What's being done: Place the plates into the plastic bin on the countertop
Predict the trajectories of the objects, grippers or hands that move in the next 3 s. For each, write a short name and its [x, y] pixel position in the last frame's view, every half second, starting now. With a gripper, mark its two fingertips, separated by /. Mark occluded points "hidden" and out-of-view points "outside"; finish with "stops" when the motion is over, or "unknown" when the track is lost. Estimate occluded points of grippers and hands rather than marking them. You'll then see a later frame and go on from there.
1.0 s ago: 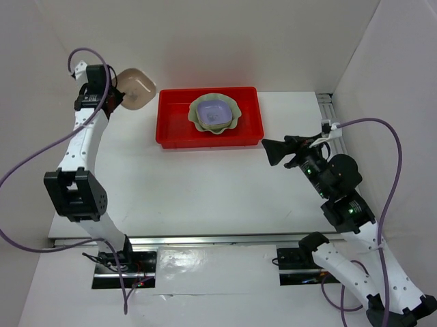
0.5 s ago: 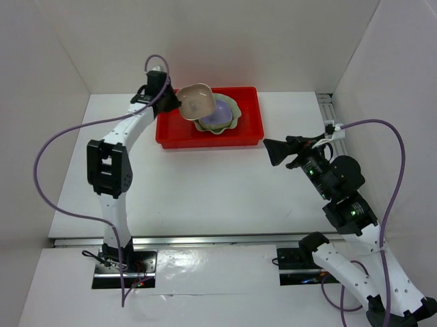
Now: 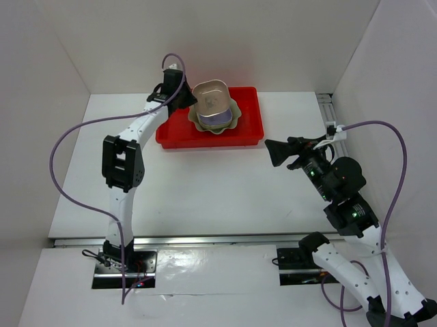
brown square plate: [211, 98] [214, 101] [214, 112] stops
robot's left gripper: [195, 100]/[195, 100] [197, 103]/[199, 102] [187, 103]/[202, 95] [141, 135]/[165, 124] [104, 184]/[130, 175] [97, 194]/[124, 186] unknown
robot's right gripper: [265, 138]/[286, 136] [265, 140]/[286, 139] [265, 140]/[287, 139] [274, 141]/[299, 142] [286, 145]/[312, 148] [291, 147]/[317, 152] unknown

